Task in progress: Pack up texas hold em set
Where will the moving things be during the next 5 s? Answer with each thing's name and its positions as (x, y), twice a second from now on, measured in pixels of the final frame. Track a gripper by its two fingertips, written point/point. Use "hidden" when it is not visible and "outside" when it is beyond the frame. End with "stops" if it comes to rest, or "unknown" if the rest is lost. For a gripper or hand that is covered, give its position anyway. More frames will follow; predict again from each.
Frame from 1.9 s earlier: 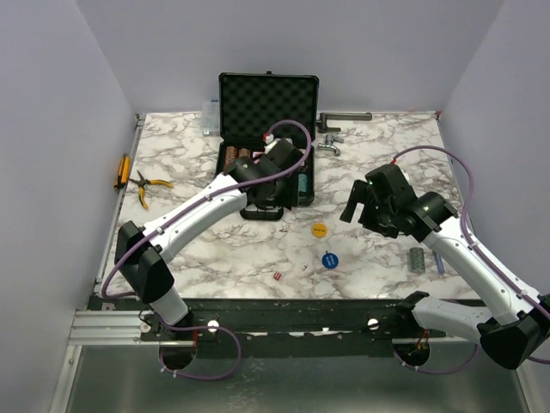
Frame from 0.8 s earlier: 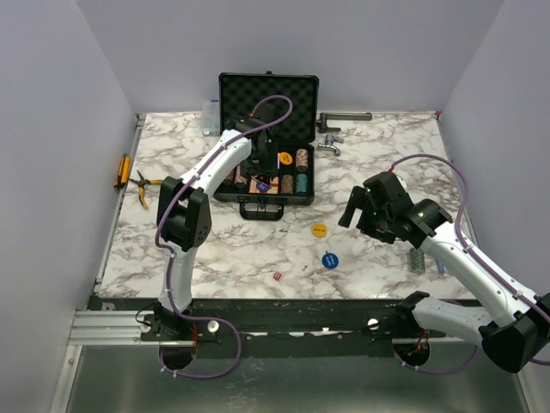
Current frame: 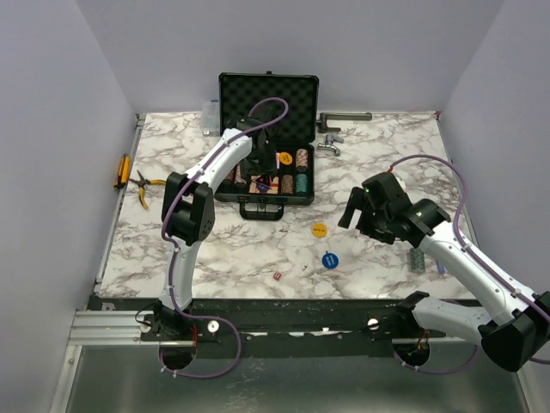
robot's left gripper: (252, 182)/(269, 180) (252, 180)/(269, 178) (248, 180)/(273, 176) (243, 175)/(269, 170) (211, 196)/(243, 192) (193, 225)/(225, 222) (223, 249)/(246, 248) (257, 251)/(277, 252) (266, 259)/(285, 252) (274, 264)/(290, 256) (275, 269)/(287, 257)
robot's right gripper: (341, 223)/(370, 234) (340, 223)/(370, 234) (340, 224)/(370, 235) (338, 225)/(367, 234) (325, 226)/(354, 231) (315, 227)/(344, 232) (318, 232)/(347, 237) (334, 233)/(364, 239) (347, 240)/(379, 248) (355, 245)/(387, 253) (364, 248)/(397, 256)

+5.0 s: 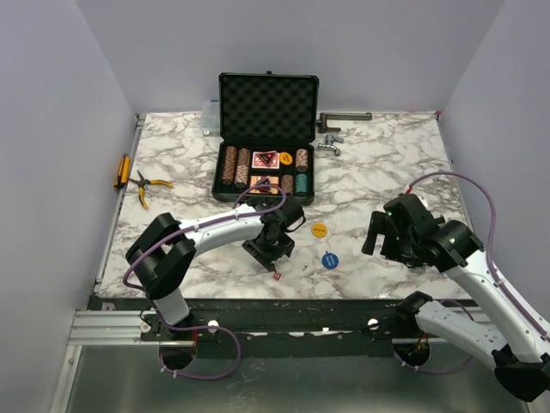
red die: (277, 276) (277, 276) (277, 276) (279, 276) (281, 275) (295, 229) (247, 189) (234, 173) (230, 177) (227, 180) (226, 182)
robot's left gripper: (275, 269)/(287, 257) (272, 266)/(284, 251) (268, 274)/(282, 262) (276, 277)/(285, 270) (281, 276)/(284, 274) (294, 229)/(297, 227) (246, 189)/(249, 187) (228, 172)/(231, 170) (225, 178)/(227, 176) (223, 183)/(226, 181) (217, 187)/(229, 177)
robot's right gripper: (364, 248)/(397, 256) (367, 255)/(400, 263) (362, 256)/(395, 263) (359, 255)/(392, 261) (358, 255)/(391, 261) (349, 235)/(382, 241) (349, 218)/(381, 228) (363, 227)/(396, 240) stops

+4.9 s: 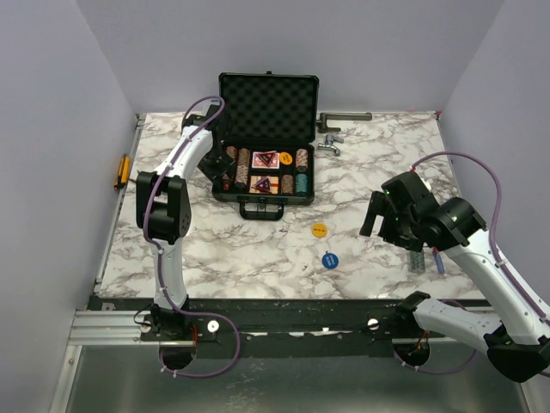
robot's left gripper: (218, 186)/(228, 178) (211, 192)/(227, 180) (219, 195)/(244, 184) (270, 213)/(295, 221) (298, 222)/(318, 236) (309, 223)/(326, 237) (315, 225)/(328, 235) stops
robot's right gripper: (363, 232)/(396, 242) (364, 232)/(398, 242) (365, 232)/(398, 242) (366, 235)/(400, 244) (366, 238)/(400, 248) (365, 239)/(398, 250) (366, 241)/(399, 251) (366, 242)/(400, 253) (366, 242)/(400, 253) (366, 241)/(400, 253) (365, 230)/(399, 242)

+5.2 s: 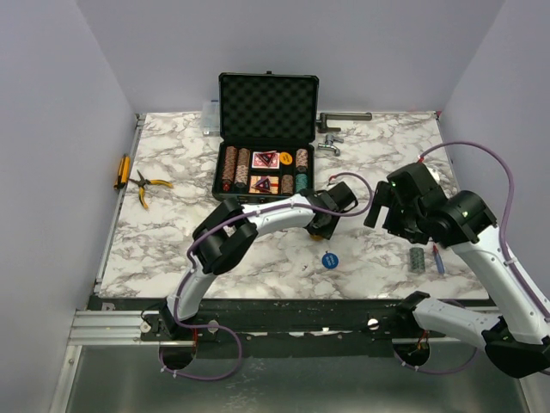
yellow round button: (315, 235) (306, 242) (297, 246) (293, 238) (286, 226) (277, 203) (276, 180) (272, 178) (267, 181) (270, 182) (273, 184)
robot's left gripper: (312, 230)/(323, 235) (302, 237)/(313, 242) (293, 240)/(304, 246) (290, 232)/(301, 238) (284, 222)/(296, 228) (272, 196)/(285, 200) (271, 172)/(283, 175) (259, 177)/(271, 179) (262, 178)/(273, 180) (259, 178)/(276, 180) (253, 177)/(281, 182)
robot's right gripper: (367, 222)/(401, 233) (371, 214)/(406, 224) (369, 197)/(404, 208) (371, 187)/(405, 199) (371, 180)/(405, 193) (369, 182)/(404, 193) (367, 187)/(401, 198) (363, 187)/(396, 197) (360, 187)/(393, 198) (360, 187)/(393, 199) (366, 190)/(398, 204)

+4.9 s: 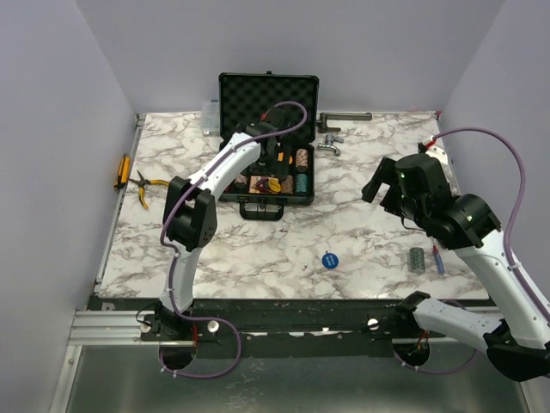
blue round button: (330, 260) (330, 260) (330, 260) (330, 260) (330, 260) hidden (330, 260) (330, 262) (328, 262) (318, 266) (315, 260)
robot's left gripper: (251, 177)/(277, 181) (286, 200)/(308, 212) (299, 225)/(318, 242) (302, 232)/(319, 248) (308, 242)/(323, 260) (325, 251)/(336, 272) (327, 250)/(337, 271) (328, 254)/(334, 268) (327, 255)/(333, 267) (318, 259)/(324, 270) (314, 252)/(322, 264)
robot's right gripper: (365, 189)/(397, 202) (372, 198)/(404, 212) (376, 213)/(408, 227) (376, 216)/(409, 230) (379, 206)/(411, 221) (386, 213)/(418, 229) (385, 212)/(417, 230) (385, 213)/(415, 232) (385, 213)/(414, 234) (379, 209)/(409, 229) (381, 199)/(412, 219)

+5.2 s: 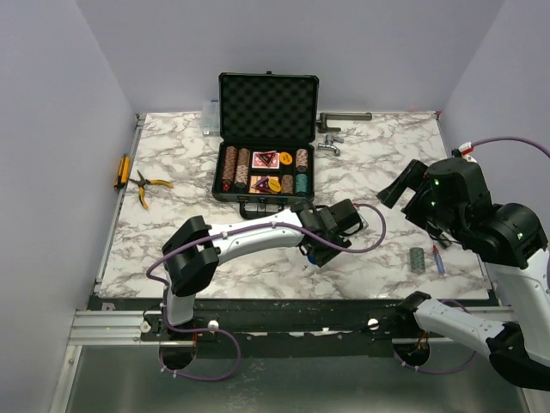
blue round button: (314, 257) (311, 256) (302, 245) (292, 214) (287, 184) (280, 164) (273, 150) (269, 157) (265, 176) stops
robot's left gripper: (314, 250)/(322, 261) (311, 248)/(320, 259) (303, 241)/(313, 252) (289, 218)/(300, 227) (281, 180)/(294, 184) (278, 163)/(291, 162) (267, 152)/(278, 147) (265, 148)/(278, 140) (254, 153)/(278, 139) (211, 157)/(233, 143) (205, 173)/(219, 167)
robot's right gripper: (380, 194)/(411, 213) (377, 176)/(408, 194) (374, 168)/(405, 185) (372, 154)/(403, 172) (365, 157)/(395, 175) (370, 160)/(399, 179) (375, 162)/(403, 183) (378, 165)/(405, 186) (377, 166)/(404, 188) (372, 171)/(400, 192) (366, 175)/(394, 195)

